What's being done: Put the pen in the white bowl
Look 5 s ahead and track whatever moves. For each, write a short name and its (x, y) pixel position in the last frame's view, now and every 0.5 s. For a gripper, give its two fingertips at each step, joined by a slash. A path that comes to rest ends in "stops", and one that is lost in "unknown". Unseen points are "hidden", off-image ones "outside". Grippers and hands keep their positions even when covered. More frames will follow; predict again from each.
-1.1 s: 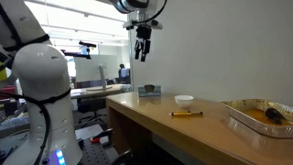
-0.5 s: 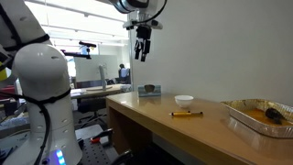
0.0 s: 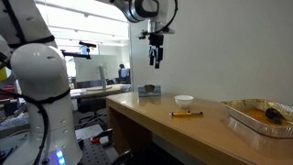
yellow pen with black tips: (186, 114) (186, 114) (186, 114) (186, 114) (188, 108) (191, 99) (192, 91) (187, 87) (190, 89) (192, 91) (193, 94)
gripper: (157, 68)/(152, 65) (171, 92)/(166, 87) (180, 106)/(176, 100) (183, 113)/(181, 109) (182, 116)/(180, 114) (185, 111)/(184, 110) (189, 91)/(187, 90) (183, 89)/(182, 88) (186, 95)/(185, 94) (188, 94)/(187, 93) (189, 98)/(189, 97)

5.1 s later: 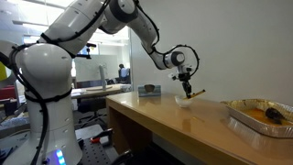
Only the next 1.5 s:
gripper: (189, 98)/(188, 97) (183, 87)/(179, 84) (175, 70)/(167, 70) (174, 67)/(163, 68)

